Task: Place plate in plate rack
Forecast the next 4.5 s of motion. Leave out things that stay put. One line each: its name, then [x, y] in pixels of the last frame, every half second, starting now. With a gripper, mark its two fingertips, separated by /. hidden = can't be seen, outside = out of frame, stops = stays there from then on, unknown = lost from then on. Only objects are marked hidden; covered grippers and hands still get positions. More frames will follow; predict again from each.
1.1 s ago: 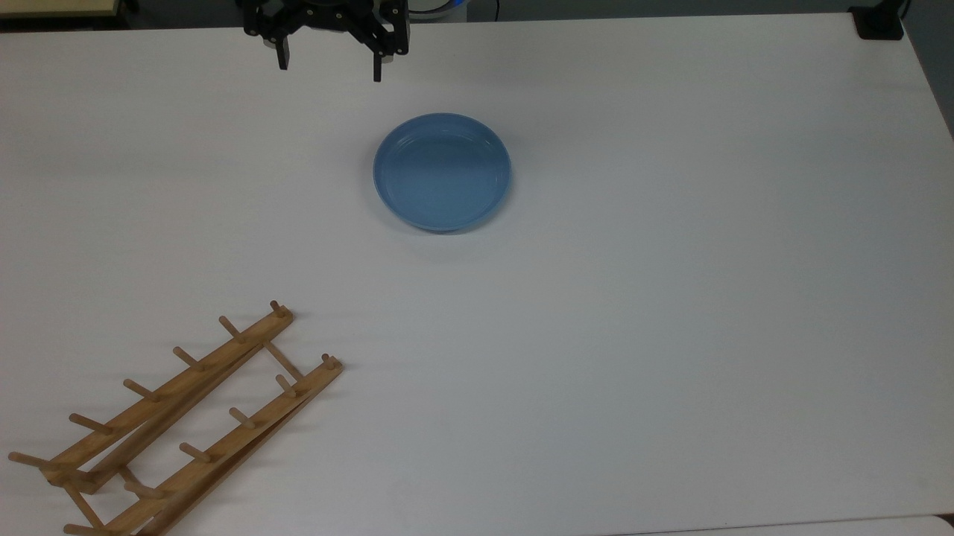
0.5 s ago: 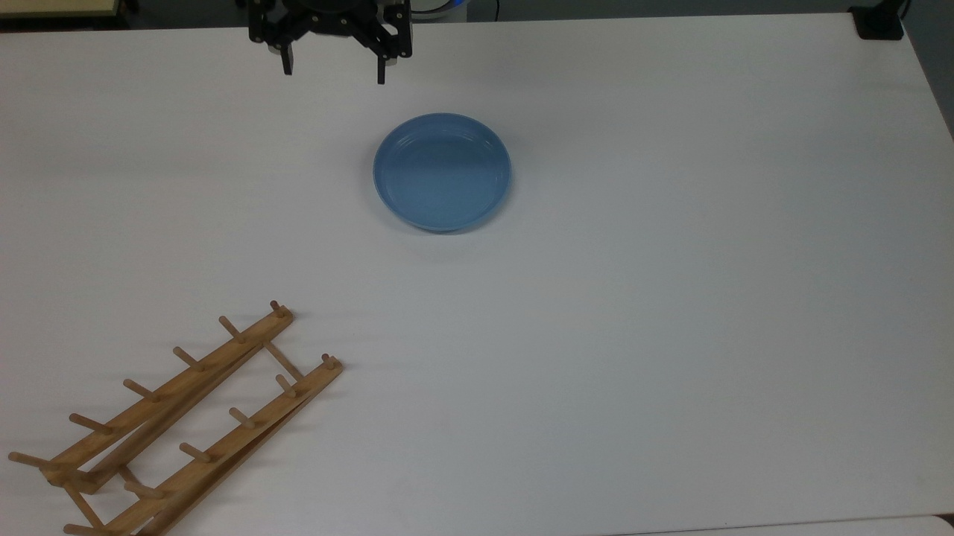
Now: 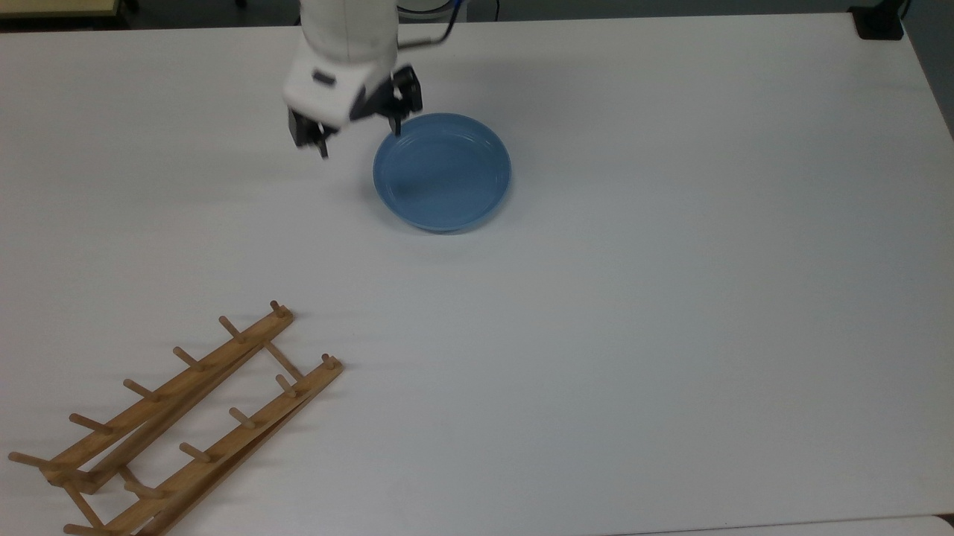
blue plate: [443, 173] [443, 180] [443, 191] [376, 237] [276, 294] [197, 330] [182, 341] [197, 359] [221, 371] [226, 367]
gripper: [325, 153]/[392, 133] [370, 204]/[396, 192] [376, 212]/[382, 209] [319, 223]/[323, 222] [166, 249]/[171, 250] [87, 278]/[93, 280] [87, 293]/[92, 294] [106, 312]/[111, 313] [145, 328]/[161, 332] [140, 302]/[231, 334]

